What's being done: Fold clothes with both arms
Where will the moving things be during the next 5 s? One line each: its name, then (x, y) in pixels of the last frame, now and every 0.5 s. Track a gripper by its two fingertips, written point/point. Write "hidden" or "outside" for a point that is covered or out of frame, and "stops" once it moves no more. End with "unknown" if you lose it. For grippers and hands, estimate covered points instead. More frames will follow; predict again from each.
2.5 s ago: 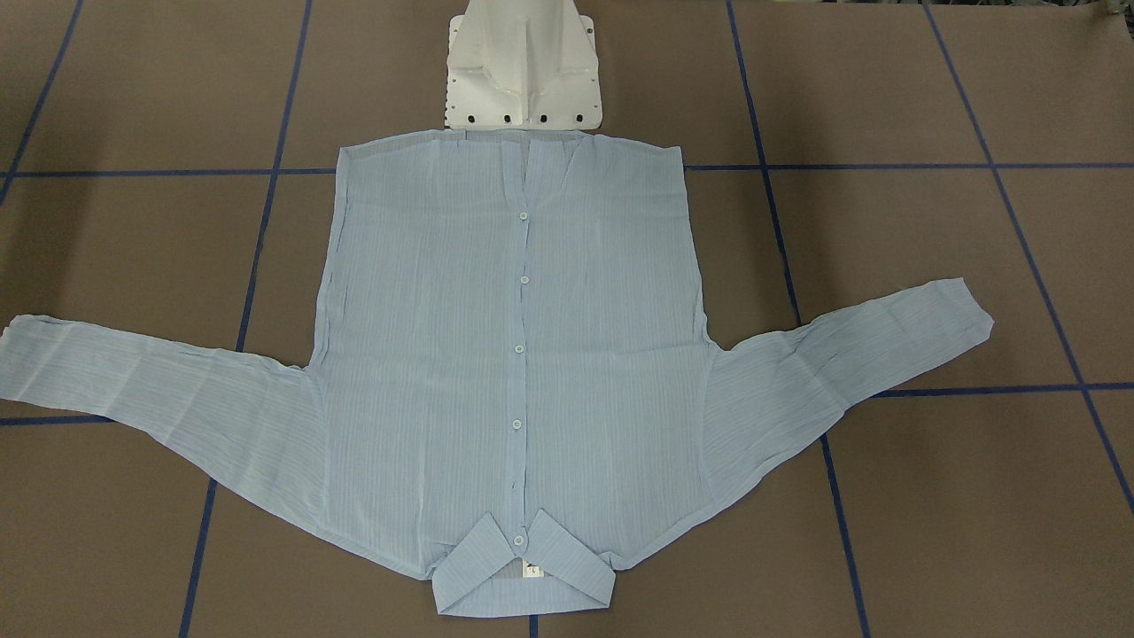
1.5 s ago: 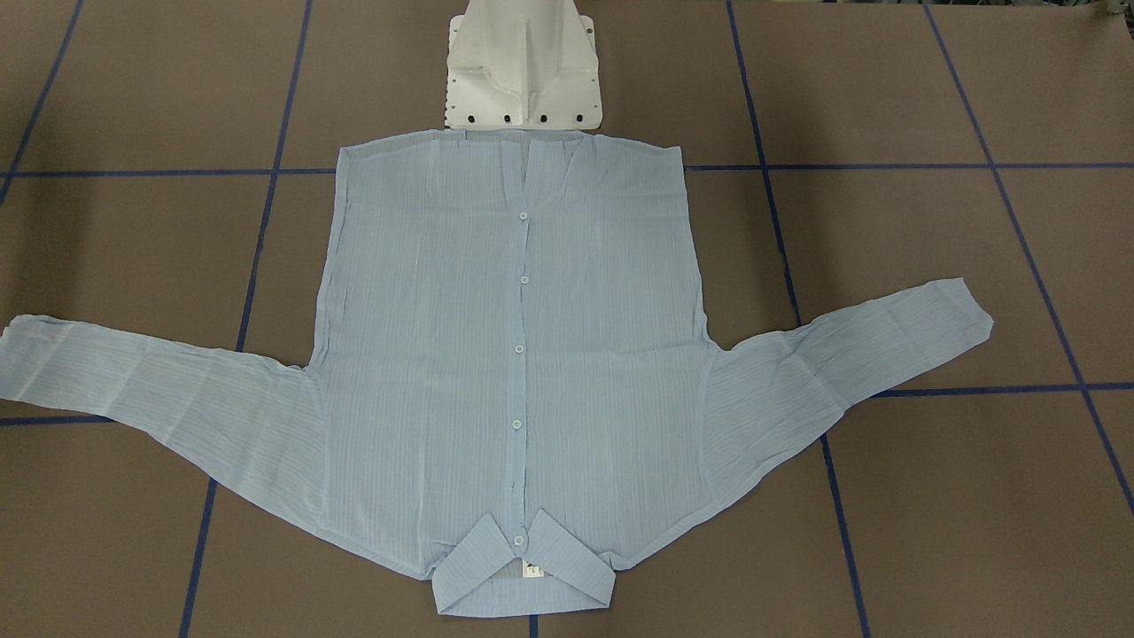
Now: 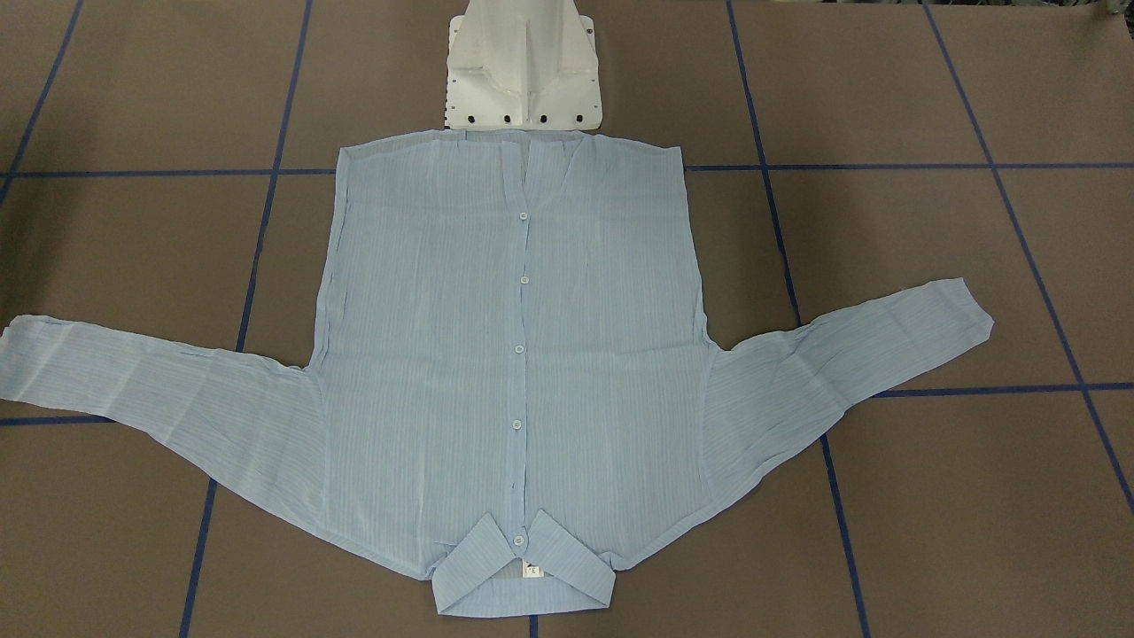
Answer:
light blue button-up shirt: (514, 369) (514, 369) (514, 369) (514, 369) (514, 369) (514, 369) (514, 369) (516, 369) (523, 369) (529, 369) (538, 369)
robot's right gripper: outside outside outside outside outside outside outside outside (7, 391)/(7, 391) (113, 404)/(112, 404) (301, 398)/(301, 398)

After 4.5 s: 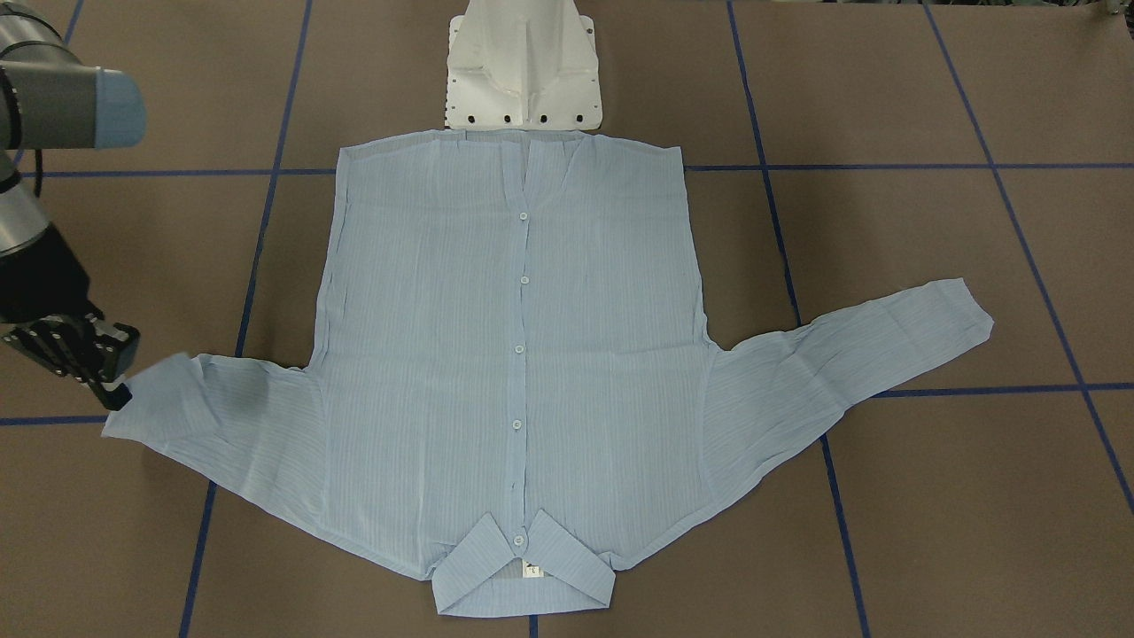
light blue button-up shirt: (530, 369) (538, 369) (547, 369) stops
robot's left gripper: outside outside outside outside outside outside outside/(1111, 261) (1097, 306)/(1028, 276) (1038, 298)/(979, 277) (997, 295)/(946, 281) (979, 290)/(932, 276)
robot's right gripper: (124, 405)/(124, 405) (311, 397)/(311, 397) (466, 394)/(466, 394) (554, 373)/(554, 373) (622, 385)/(601, 383) (642, 402)/(565, 387) (454, 427)/(370, 417) (163, 373)/(70, 387) outside outside outside

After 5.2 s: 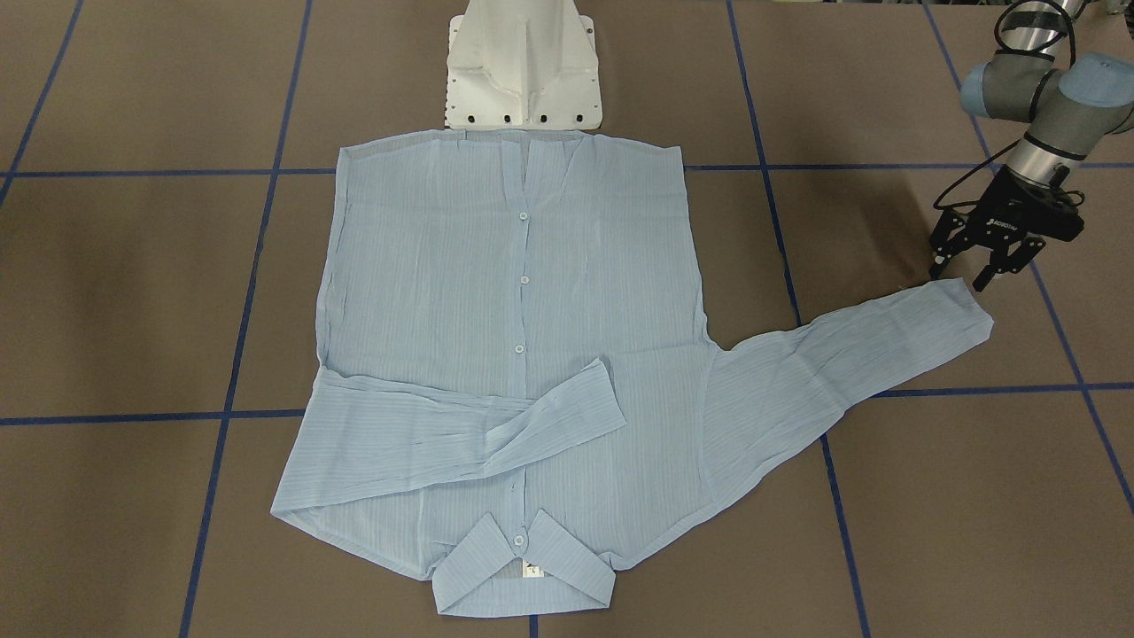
light blue button-up shirt: (555, 369) (555, 369) (555, 369) (555, 369) (553, 369) (548, 369) (538, 368) (523, 367) (515, 367) stops
robot's left gripper: (976, 290)/(932, 277) (973, 290)/(935, 279) (973, 288)/(935, 278) (961, 287)/(941, 281) (947, 286)/(946, 286) (919, 299)/(919, 299) (838, 336)/(837, 335) (665, 350)/(665, 350) (536, 321)/(536, 321) (471, 325)/(471, 325) (433, 329)/(412, 316)

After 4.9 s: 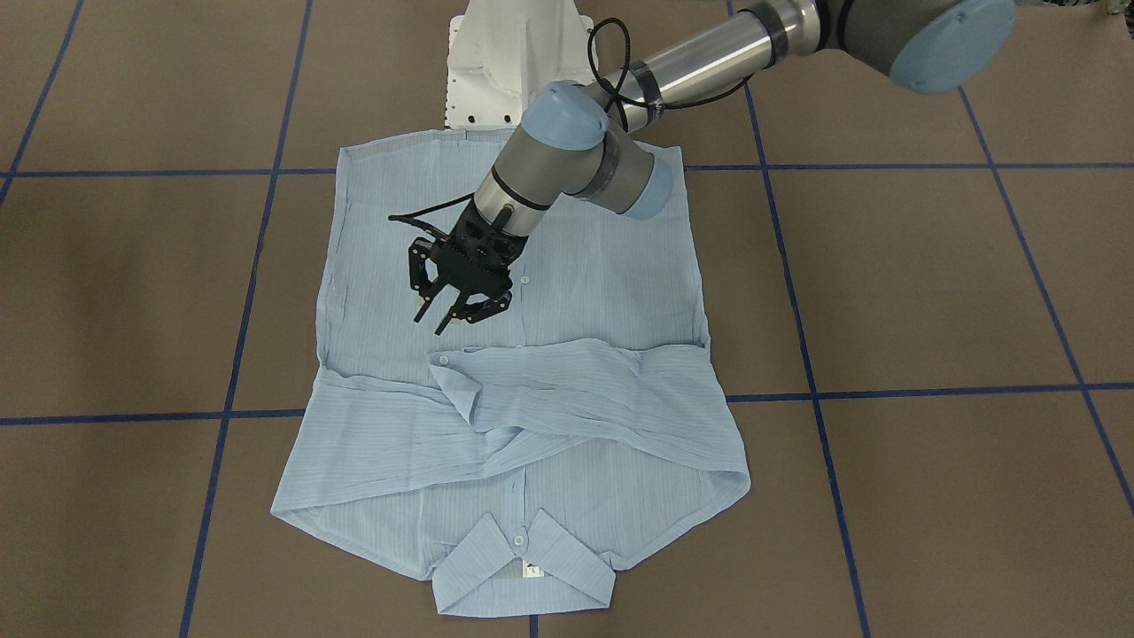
robot's left gripper: (436, 330)/(419, 319) (445, 324)/(388, 292) (521, 298)/(464, 266) (621, 258)/(565, 227) (689, 218)/(635, 195) (692, 184)/(641, 173) (689, 164)/(647, 161) (685, 165)/(656, 164) (677, 165)/(665, 165) (670, 163)/(670, 163) (667, 163)/(667, 163)
robot's right gripper: outside outside (51, 297)/outside (235, 234)/(165, 239) (333, 184)/(273, 185) (347, 170)/(289, 170) (350, 167)/(293, 168) (351, 167)/(294, 167) (351, 166)/(294, 167) (347, 162)/(290, 162) (345, 154)/(301, 153)

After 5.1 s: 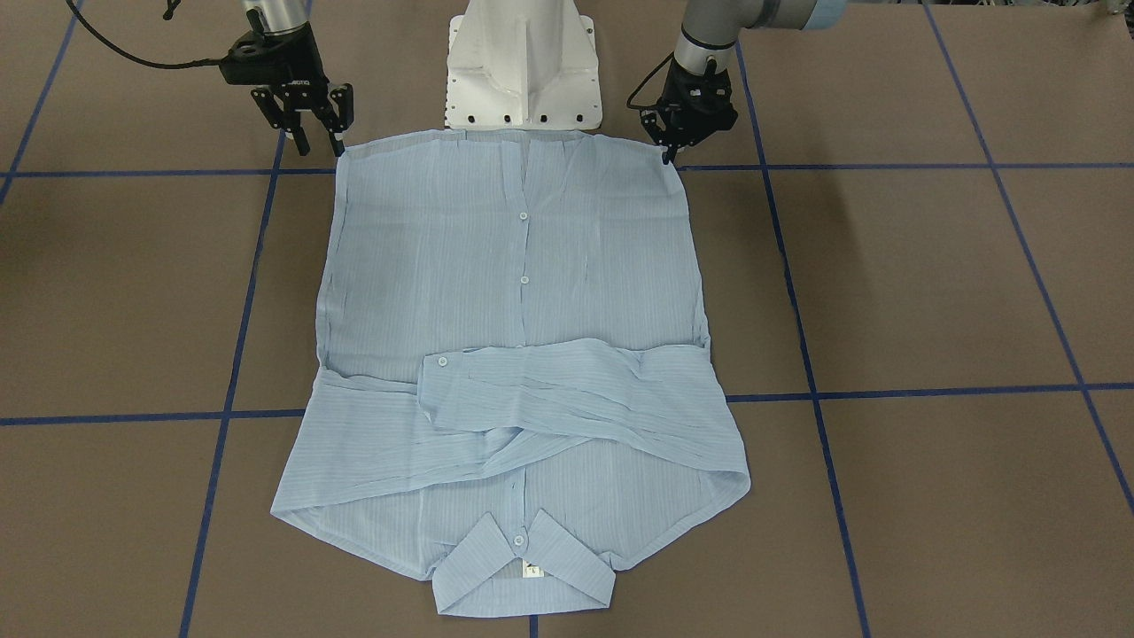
light blue button-up shirt: (512, 367) (512, 367) (512, 367) (511, 358) (509, 343) (508, 327) (511, 281) (516, 253) (517, 291) (518, 322) (519, 339)
robot's left gripper: (667, 163)/(667, 163) (666, 164)/(666, 164) (666, 164)/(666, 164) (666, 164)/(666, 164) (665, 163)/(665, 163) (666, 132)/(666, 132) (685, 22)/(684, 22) (671, 30)/(671, 30) (681, 123)/(681, 123) (684, 208)/(683, 208) (673, 319)/(673, 319)
robot's right gripper: (343, 156)/(305, 155) (343, 160)/(313, 159) (354, 164)/(328, 163) (359, 165)/(340, 165) (354, 161)/(350, 161) (347, 128)/(347, 128) (323, 24)/(323, 24) (316, 34)/(316, 34) (339, 108)/(339, 108) (346, 184)/(346, 184) (340, 325)/(339, 325)

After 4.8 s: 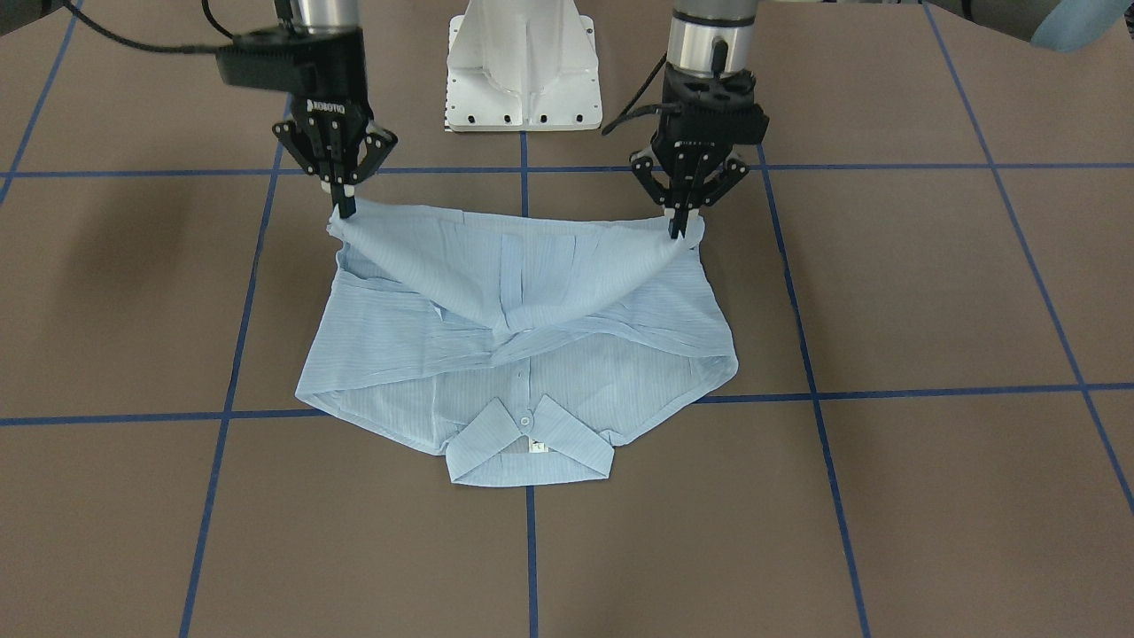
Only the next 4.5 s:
robot's left gripper: (671, 280)/(671, 280) (692, 357)/(692, 357) (715, 379)/(714, 379) (721, 401)/(715, 401) (730, 371)/(683, 360) (735, 285)/(675, 265) (706, 253)/(654, 238) (705, 258)/(661, 248) (695, 255)/(660, 247) (677, 245)/(676, 245)
robot's right gripper: (346, 271)/(346, 271) (321, 377)/(321, 377) (305, 397)/(305, 397) (304, 403)/(299, 401) (350, 385)/(289, 375) (357, 373)/(288, 364) stops

